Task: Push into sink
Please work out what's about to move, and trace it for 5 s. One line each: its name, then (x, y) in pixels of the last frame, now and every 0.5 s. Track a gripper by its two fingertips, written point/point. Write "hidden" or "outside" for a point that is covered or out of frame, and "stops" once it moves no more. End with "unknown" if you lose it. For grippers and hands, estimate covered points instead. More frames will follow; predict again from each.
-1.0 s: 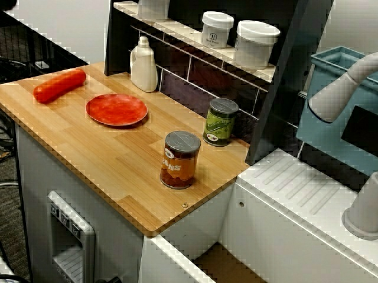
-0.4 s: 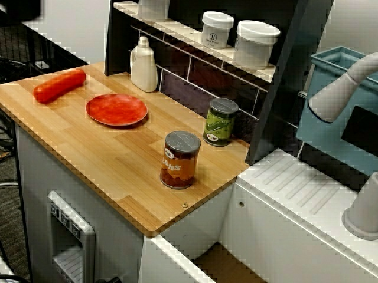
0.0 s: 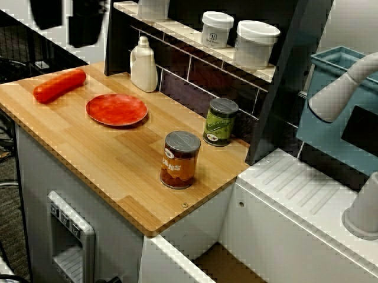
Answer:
black robot gripper: (46, 28)/(81, 46) (92, 45)/(126, 62) (128, 62)/(160, 78) (116, 83)/(145, 101) (102, 101)/(129, 122) (107, 104)/(131, 123) (111, 107)/(133, 124) (122, 115)/(131, 121) (129, 122)/(134, 125) (138, 132)/(143, 136) (149, 146)/(155, 150)

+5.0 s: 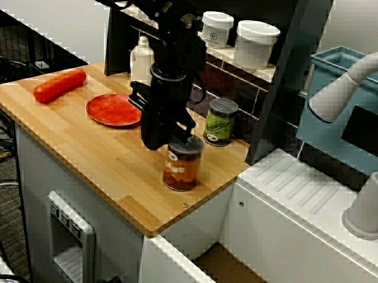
orange beans can: (182, 163) (192, 168) (197, 172) (197, 172) (197, 172) (202, 186) (224, 257) (243, 271) (246, 274) stops
black robot gripper: (149, 146)/(155, 150) (160, 158)/(165, 162) (161, 161)/(167, 165) (150, 149)/(156, 153) (146, 129)/(151, 132) (172, 150)/(177, 153) (196, 189)/(202, 192) (185, 170)/(194, 176) (171, 156)/(201, 180) stops

